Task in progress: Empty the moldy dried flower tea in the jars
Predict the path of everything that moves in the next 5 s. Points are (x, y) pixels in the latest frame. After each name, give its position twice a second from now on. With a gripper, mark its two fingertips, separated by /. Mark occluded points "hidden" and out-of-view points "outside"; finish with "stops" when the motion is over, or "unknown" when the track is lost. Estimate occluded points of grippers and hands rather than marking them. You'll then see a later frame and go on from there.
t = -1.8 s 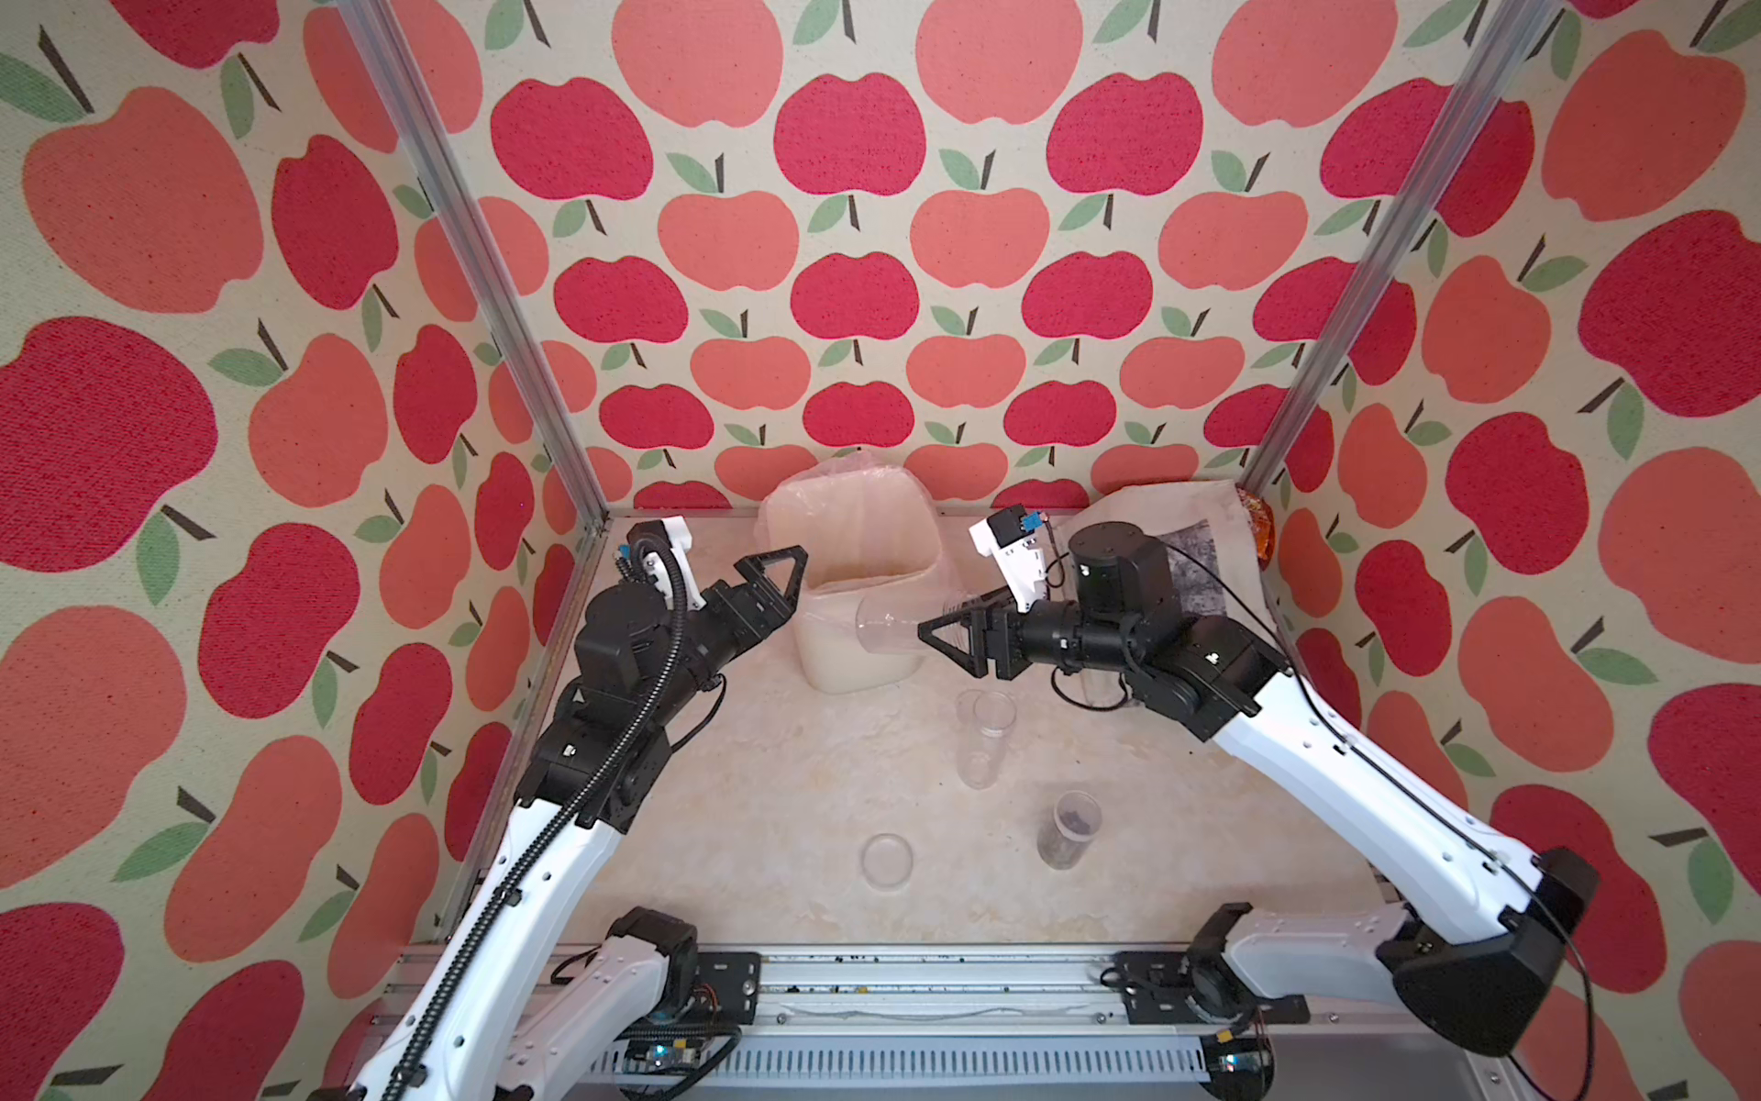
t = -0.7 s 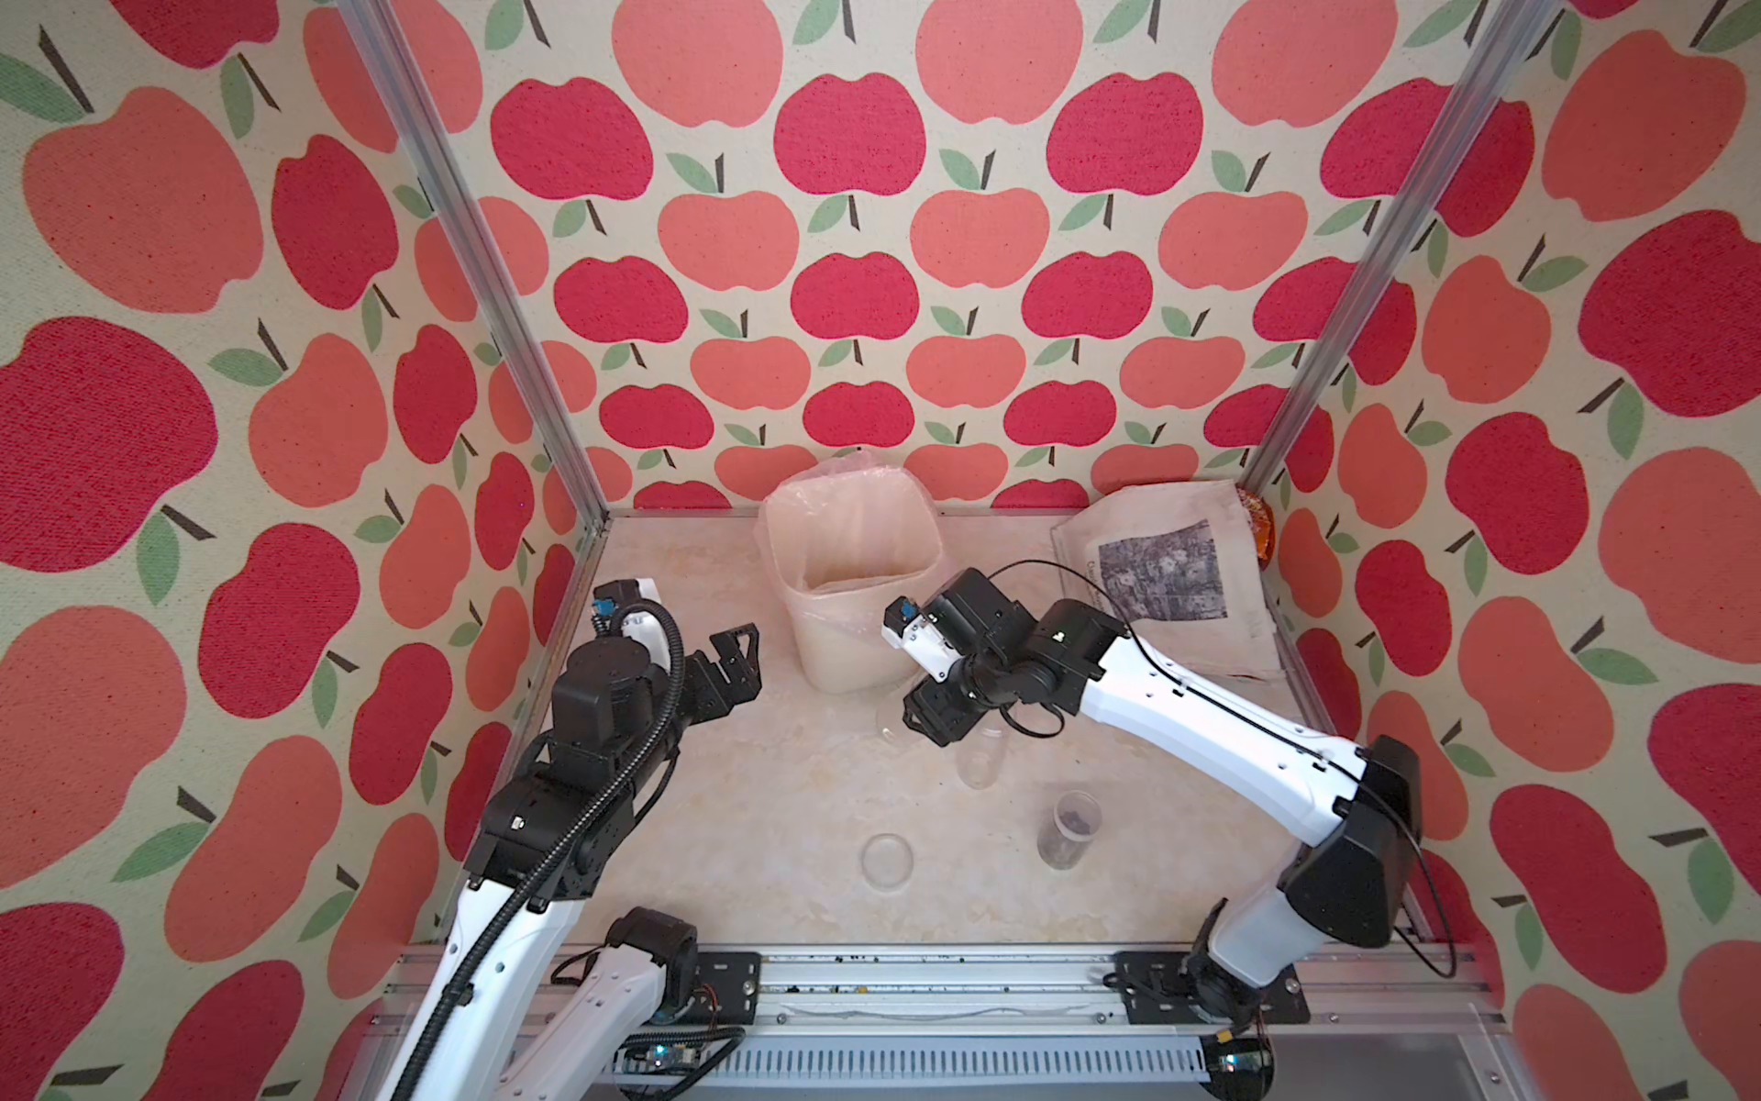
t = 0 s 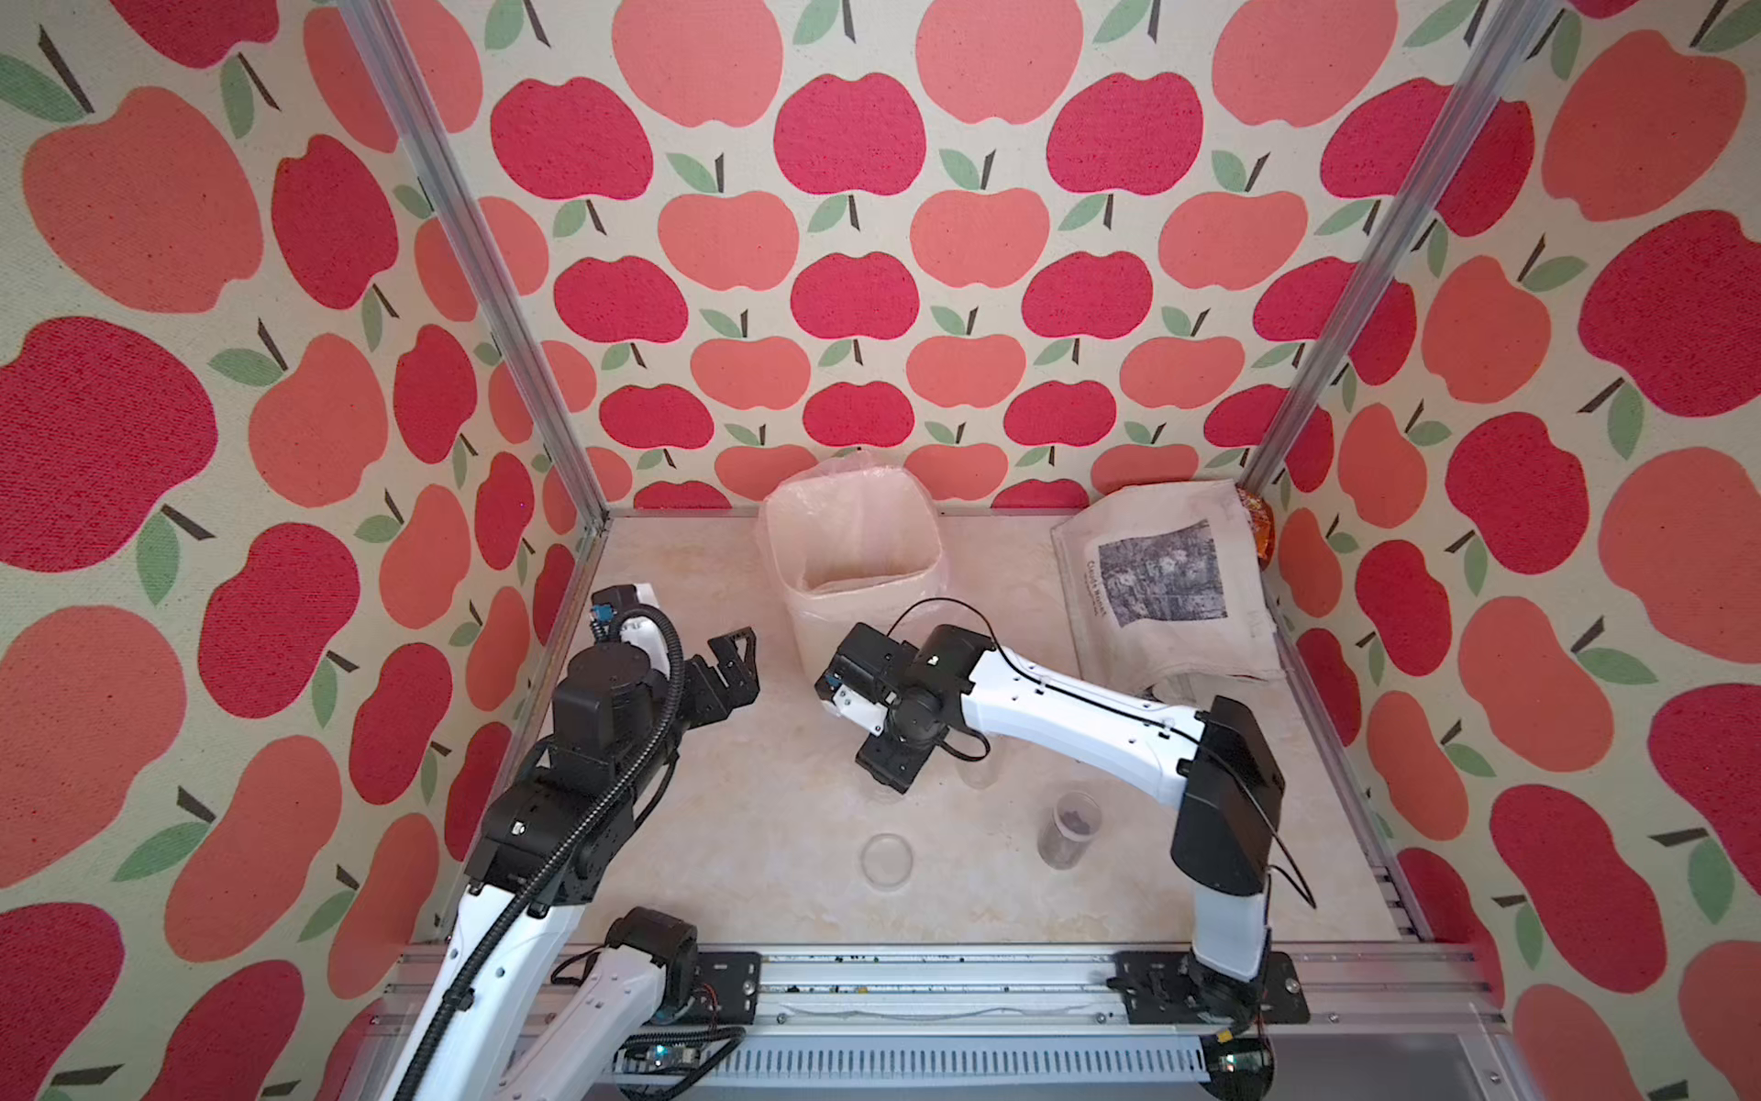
clear flower tea jar: (1068, 829) (1068, 829) (1068, 829) (1068, 829) (1068, 829) (1068, 829) (1067, 828) (1063, 824) (1074, 780) (1079, 704) (993, 668)
clear round lid: (1076, 812) (1076, 812) (1076, 812) (1076, 812) (1076, 812) (1076, 812) (1075, 811) (1074, 808) (1091, 770) (1105, 701) (1025, 661)
robot's left gripper: (677, 656)/(751, 634) (678, 660)/(752, 637) (678, 660)/(752, 637) (676, 659)/(751, 638) (673, 664)/(750, 646) (678, 666)/(754, 649) (687, 665)/(762, 649) (690, 664)/(764, 648) (695, 659)/(769, 644) (721, 641)/(792, 639) (838, 631)/(895, 693)
robot's right gripper: (880, 778)/(906, 739) (883, 794)/(906, 753) (876, 801)/(903, 752) (861, 778)/(898, 711) (976, 721)/(1036, 663) (1045, 809)/(1112, 775) (1049, 837)/(1107, 813) (1058, 834)/(1097, 819) (1070, 784)/(1111, 769) (1087, 721)/(1131, 702) (1006, 671)/(1042, 649)

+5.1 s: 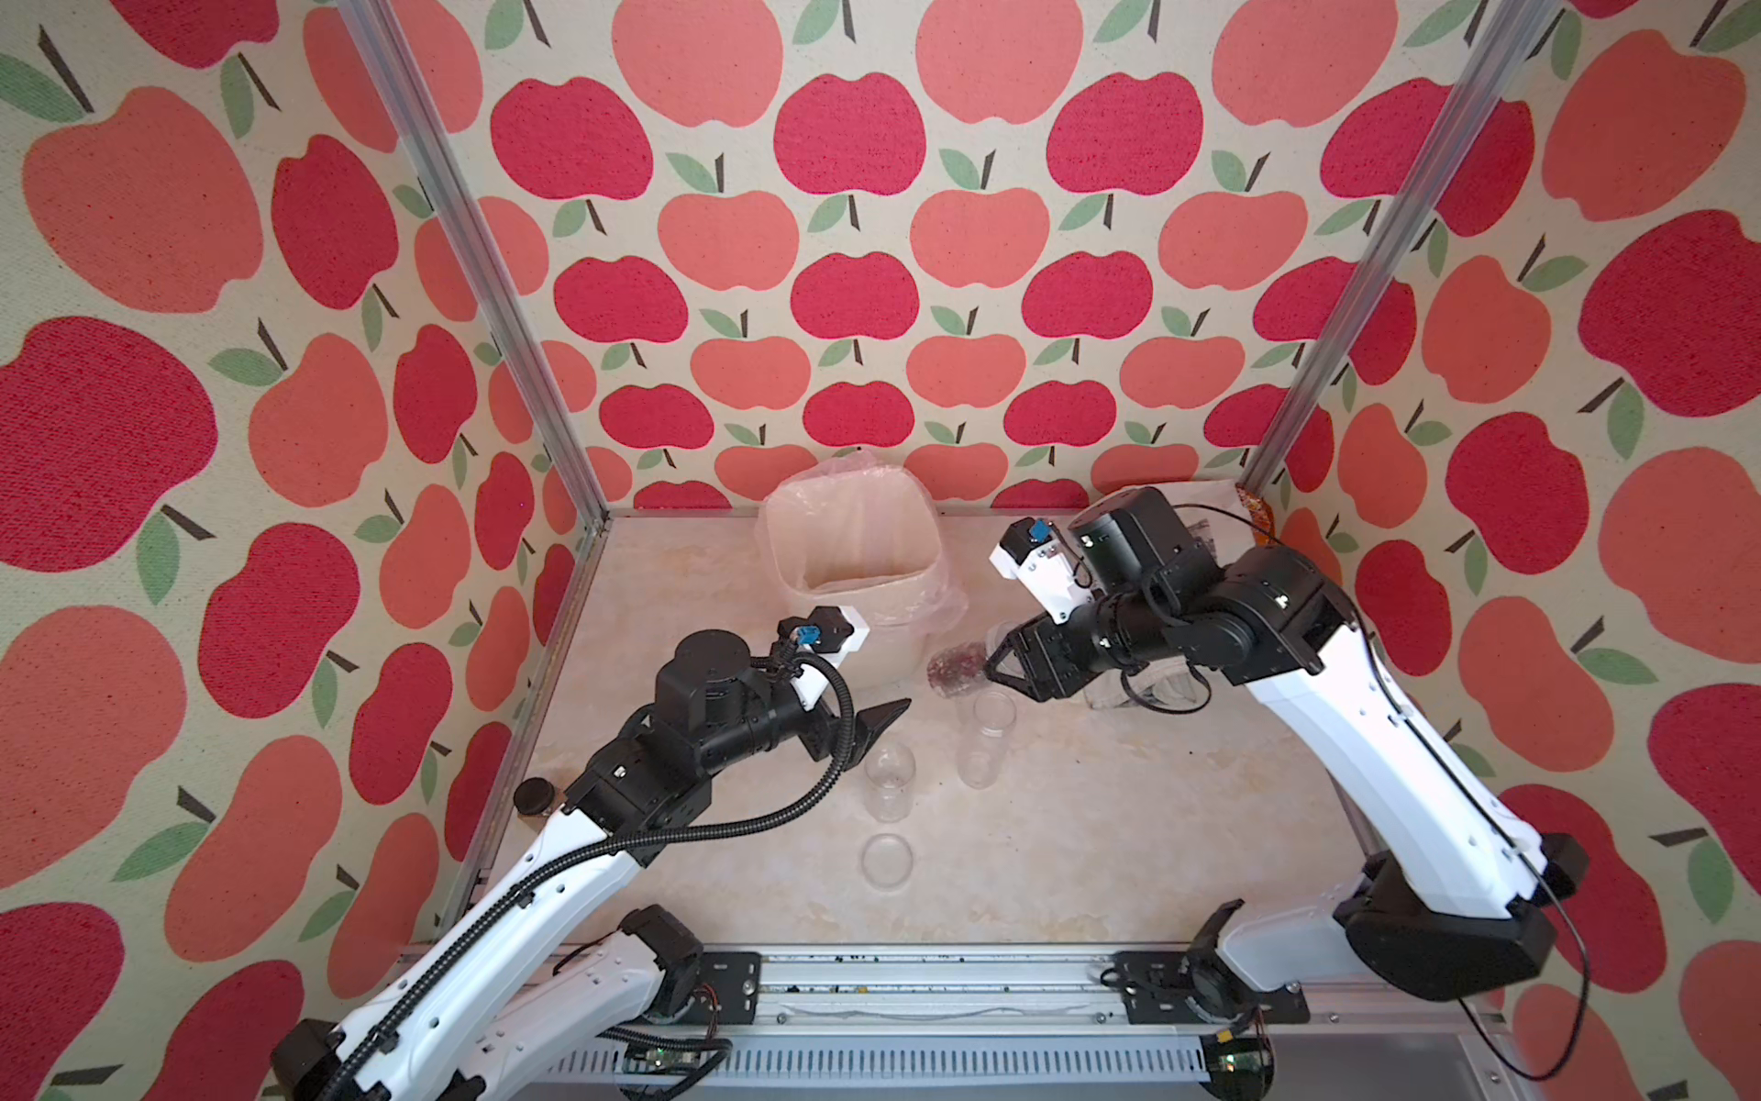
clear flower tea jar: (971, 663) (930, 672) (919, 683) (912, 685) (909, 685) (907, 692) (904, 706) (896, 697) (890, 687) (889, 685) (891, 705)
clear round lid: (1004, 655) (963, 658) (952, 665) (949, 666) (947, 664) (944, 668) (934, 684) (927, 675) (923, 665) (922, 666) (925, 683)
robot's left gripper: (854, 631)/(907, 701) (900, 643)/(933, 721) (910, 660)/(927, 708) (908, 661)/(925, 709) (903, 656)/(921, 703) (900, 657)/(919, 704) (902, 702)/(911, 750) (887, 686)/(901, 733) (880, 662)/(897, 709) (880, 661)/(897, 708) (891, 691)/(902, 741)
robot's right gripper: (987, 671)/(1021, 650) (944, 670)/(972, 650) (933, 681)/(959, 663) (929, 676)/(970, 650) (941, 668)/(982, 654) (934, 671)/(960, 662) (935, 718)/(937, 673) (927, 676)/(951, 614) (918, 663)/(963, 647) (911, 677)/(937, 666) (926, 716)/(929, 669)

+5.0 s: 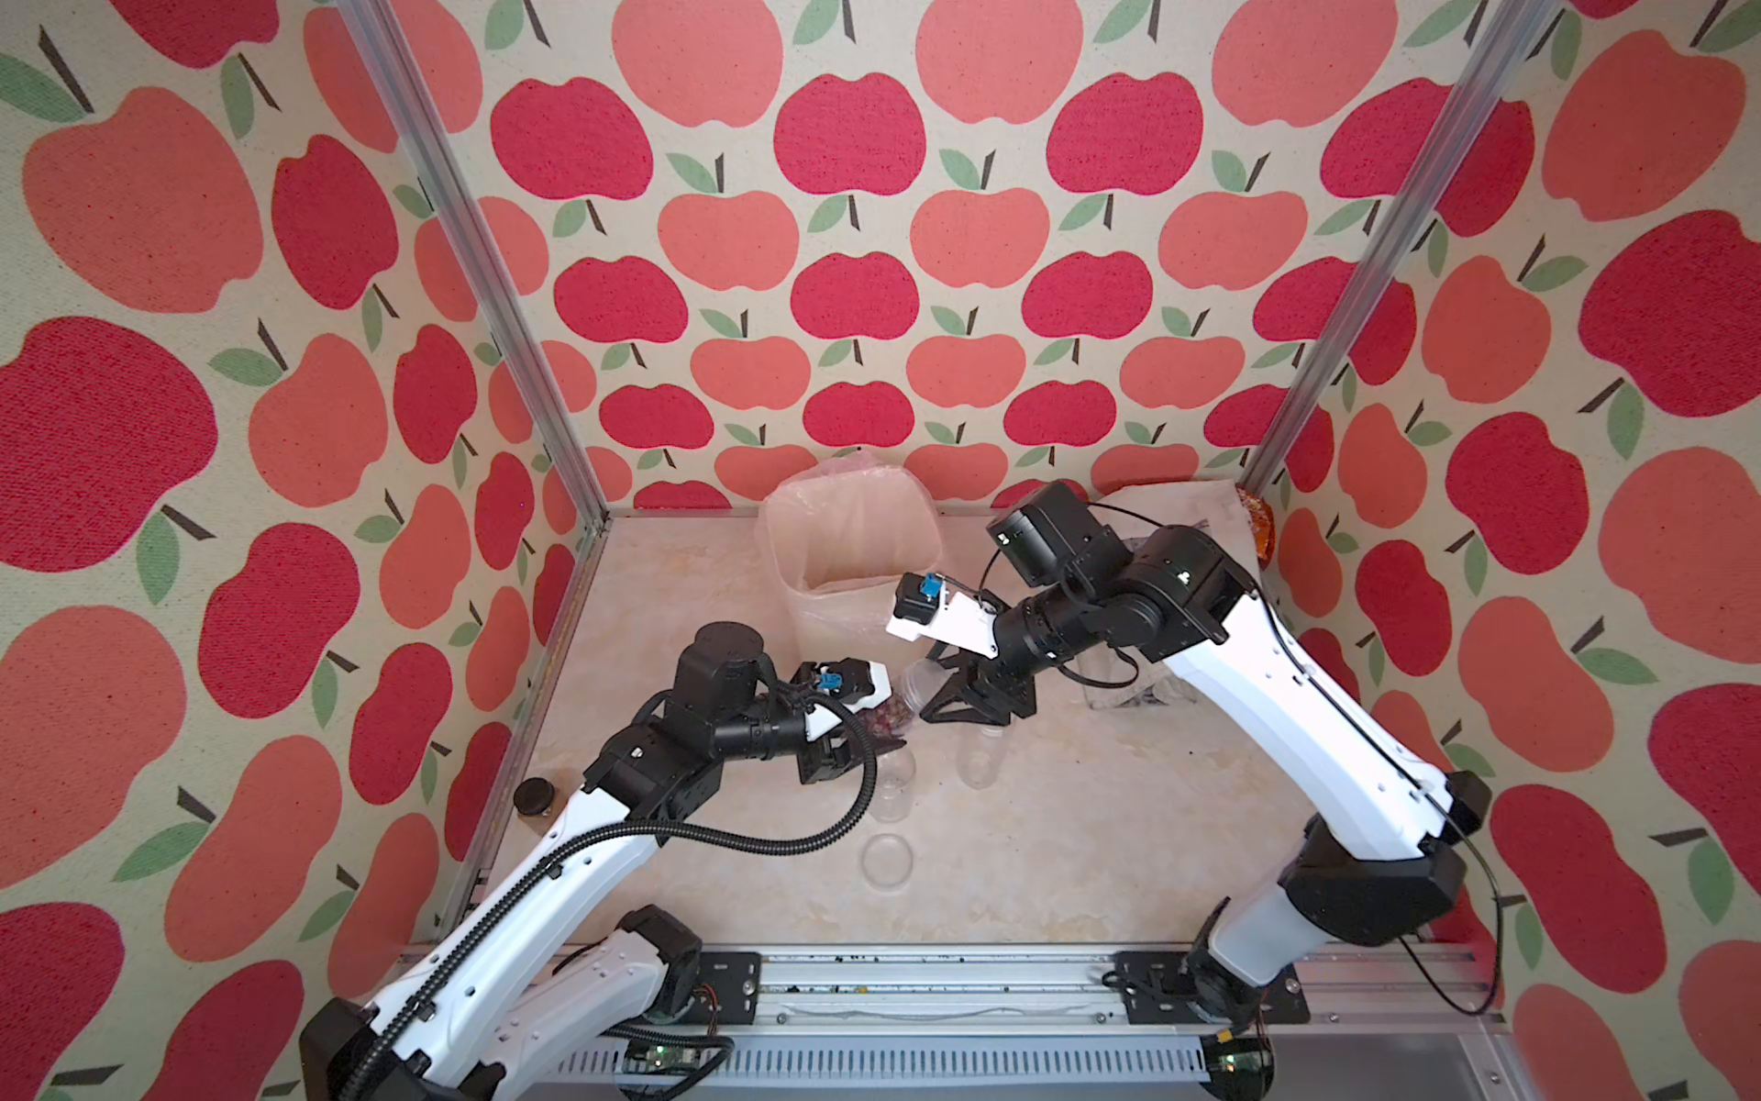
clear flower tea jar: (891, 705) (880, 694) (872, 680) (872, 682) (878, 700) (869, 698) (856, 683) (858, 686) (868, 692) stops
clear round lid: (925, 683) (911, 672) (905, 661) (905, 663) (907, 675) (896, 674) (884, 661) (887, 662) (894, 667) stops
robot's left gripper: (891, 691)/(902, 741) (875, 676)/(891, 724) (868, 660)/(887, 707) (866, 659)/(886, 706) (881, 699)/(889, 749) (865, 684)/(879, 731) (848, 658)/(869, 704) (850, 658)/(870, 704) (854, 663)/(873, 709) (872, 701)/(880, 749) (872, 704)/(880, 752)
robot's right gripper: (926, 716)/(929, 669) (914, 696)/(934, 621) (904, 660)/(951, 638) (897, 671)/(922, 657) (915, 719)/(913, 670) (902, 698)/(923, 619) (880, 657)/(927, 637) (873, 665)/(909, 651) (881, 675)/(902, 647) (903, 717)/(899, 669) (903, 720)/(897, 670)

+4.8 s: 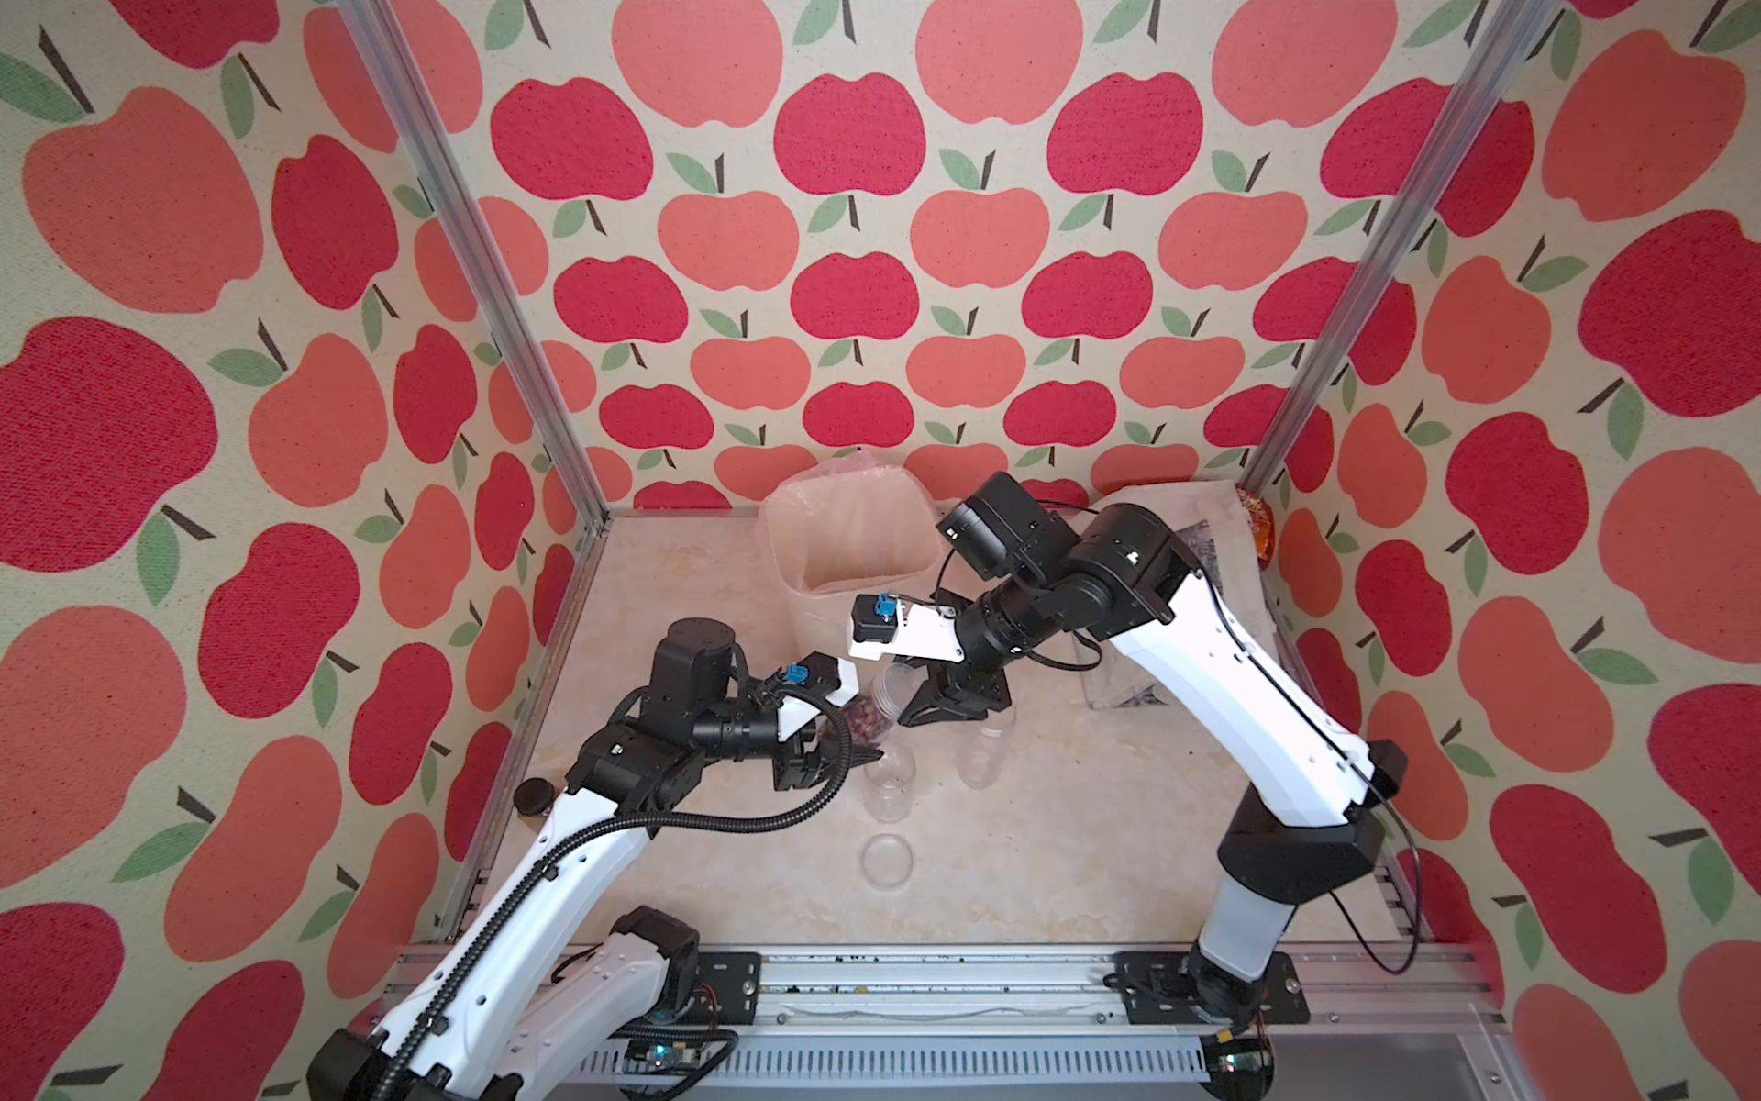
clear flower tea jar: (872, 707) (864, 698) (855, 685) (850, 680) (850, 682) (851, 689) (853, 696) (858, 701) (858, 699) (849, 688) (845, 683)
clear round lid: (900, 685) (892, 674) (882, 662) (878, 656) (878, 657) (879, 662) (880, 667) (885, 672) (884, 673) (876, 663) (870, 656)
robot's left gripper: (873, 705)/(880, 753) (866, 696)/(877, 743) (845, 665)/(865, 709) (846, 658)/(867, 702) (845, 659)/(866, 703) (866, 686)/(880, 733) (850, 689)/(867, 736) (849, 692)/(867, 739) (853, 694)/(869, 739) (837, 668)/(860, 711) (834, 664)/(857, 706)
robot's right gripper: (903, 720)/(898, 671) (893, 723)/(889, 634) (913, 636)/(957, 593) (871, 655)/(923, 638) (866, 661)/(895, 648) (894, 695)/(902, 654) (886, 701)/(886, 654) (886, 705)/(884, 656) (878, 702)/(883, 616) (883, 638)/(932, 602) (857, 653)/(898, 635)

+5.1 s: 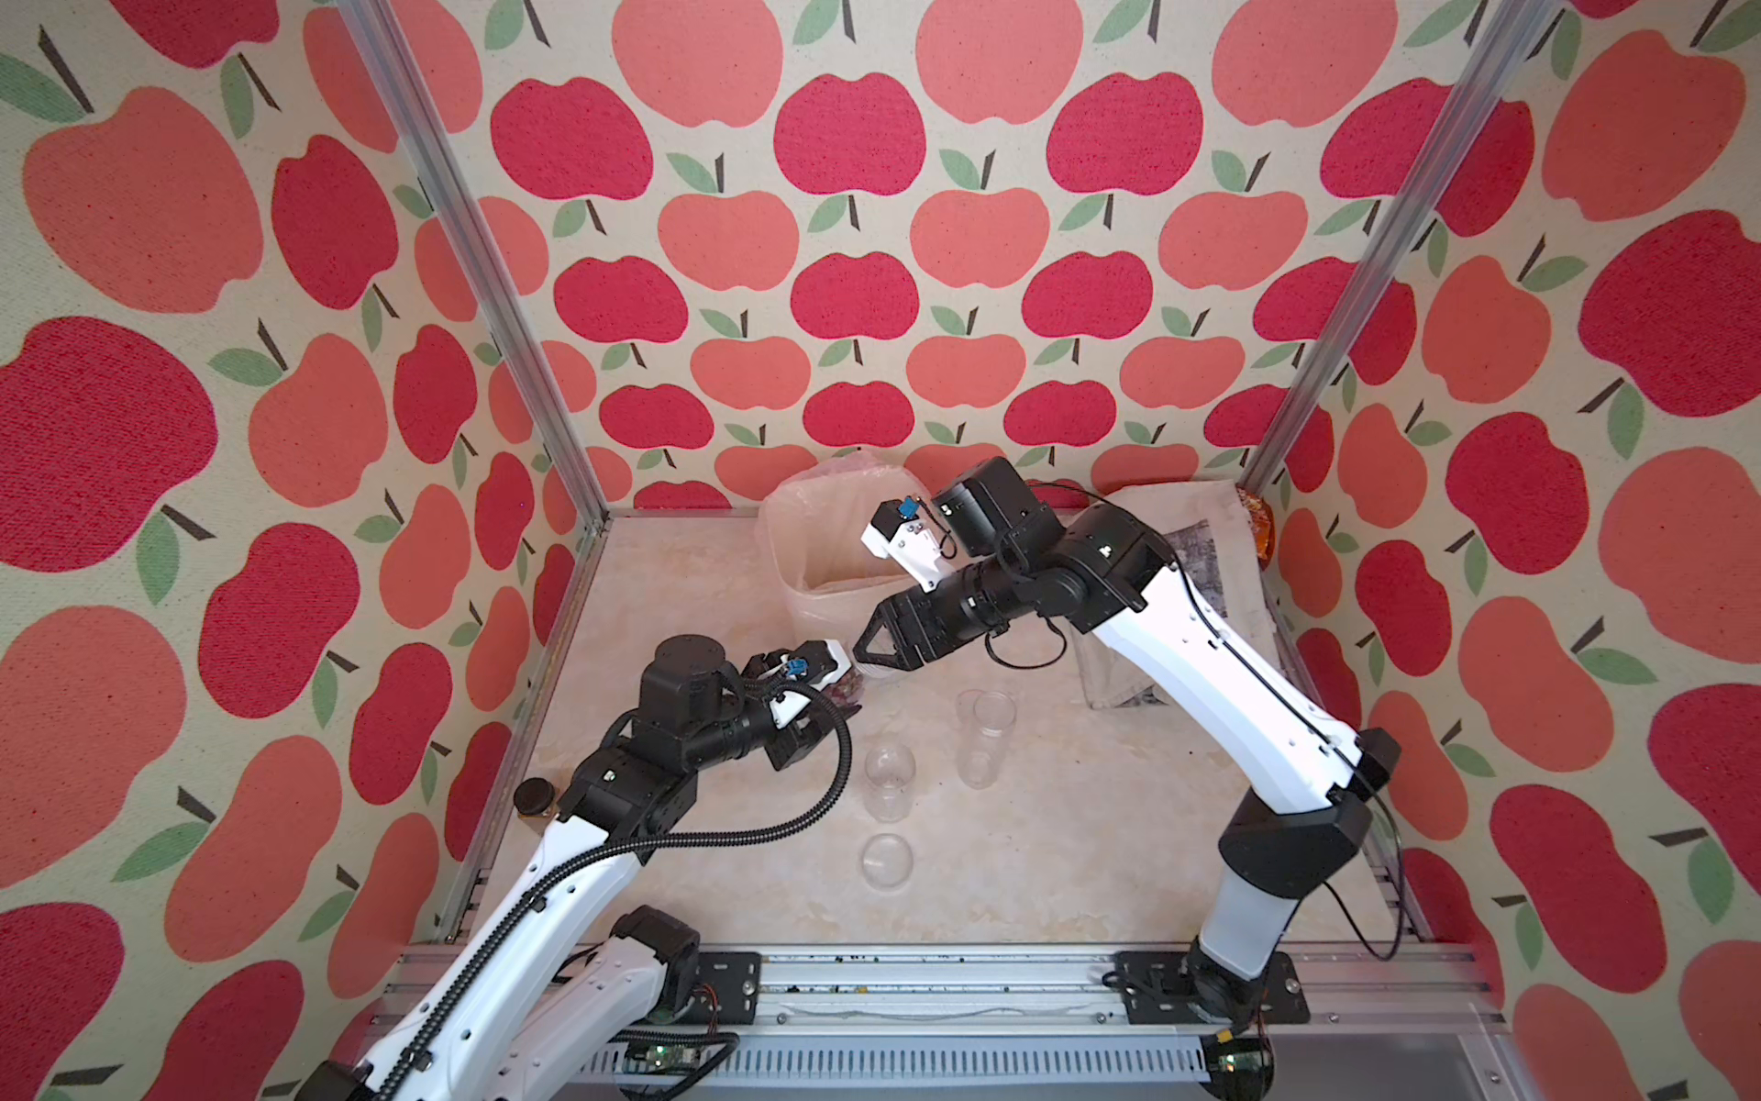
clear flower tea jar: (845, 683) (845, 683) (861, 696) (857, 694) (853, 691) (840, 678) (839, 677) (845, 682) (853, 688) (762, 614) (721, 584)
clear round lid: (870, 655) (872, 655) (889, 672) (883, 669) (878, 666) (867, 656) (867, 653) (877, 656) (889, 661) (873, 714) (836, 801)
robot's left gripper: (834, 664)/(857, 706) (838, 662)/(860, 705) (860, 693)/(873, 739) (862, 705)/(872, 752) (848, 686)/(863, 731) (837, 662)/(857, 706) (835, 660)/(855, 704) (847, 674)/(864, 720) (838, 685)/(856, 729) (710, 611)/(750, 634) (677, 582)/(718, 602)
robot's right gripper: (856, 655)/(892, 638) (860, 662)/(887, 636) (890, 702)/(892, 655) (893, 713)/(887, 664) (883, 700)/(894, 615) (868, 658)/(922, 622) (854, 657)/(884, 641) (875, 684)/(889, 643) (893, 685)/(894, 638) (850, 746)/(852, 704) (791, 855)/(790, 815)

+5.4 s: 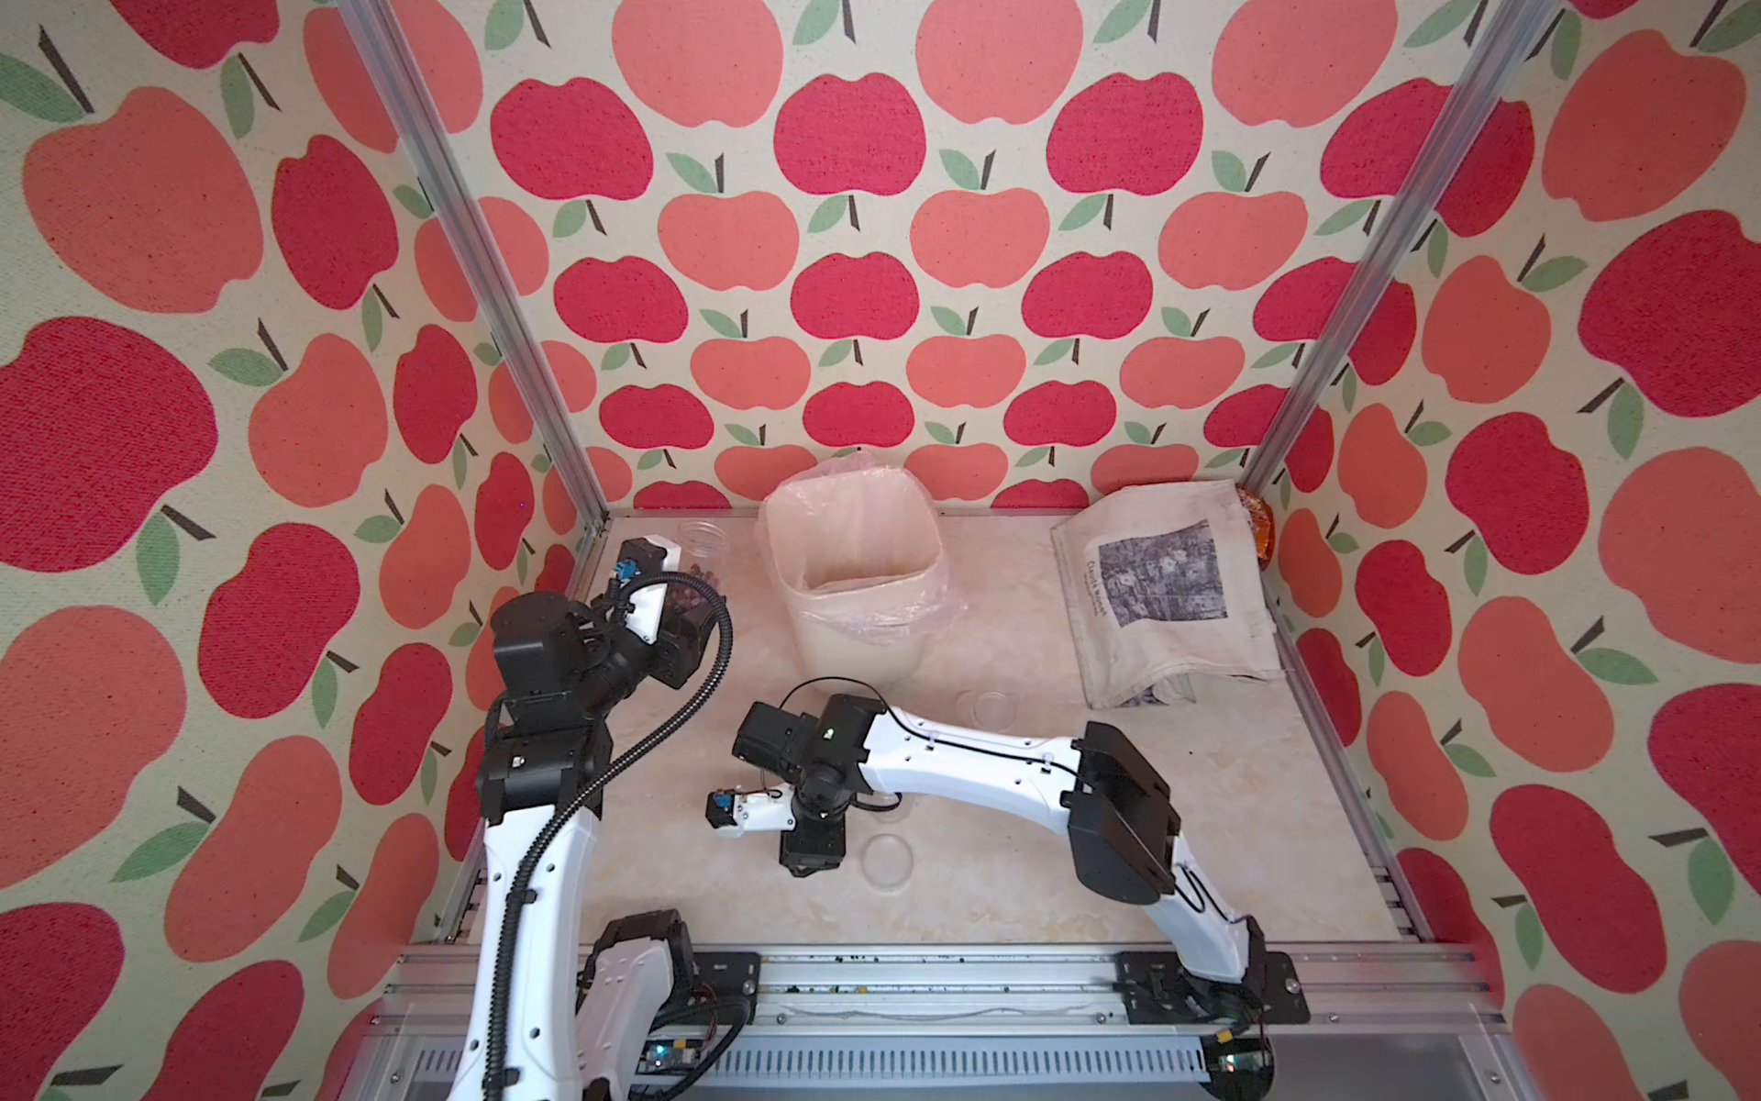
clear flower tea jar: (688, 559) (718, 544) (748, 529) (779, 515) (818, 532) (842, 544) (851, 549) (850, 552) (841, 549) (826, 536) (814, 526)
robot's left gripper: (680, 579)/(721, 600) (690, 556)/(730, 581) (715, 518)/(747, 553) (750, 504)/(766, 546) (773, 489)/(772, 533) (790, 474)/(779, 516) (804, 475)/(789, 516) (815, 484)/(797, 523) (817, 471)/(799, 509) (797, 463)/(793, 506) (807, 484)/(809, 528)
robot's right gripper: (798, 875)/(800, 834) (803, 896)/(805, 839) (813, 832)/(821, 752) (889, 734)/(921, 666) (938, 671)/(985, 636) (946, 652)/(989, 634) (942, 653)/(983, 638) (948, 640)/(988, 630) (946, 631)/(984, 626) (933, 527)/(954, 544) (891, 477)/(896, 502)

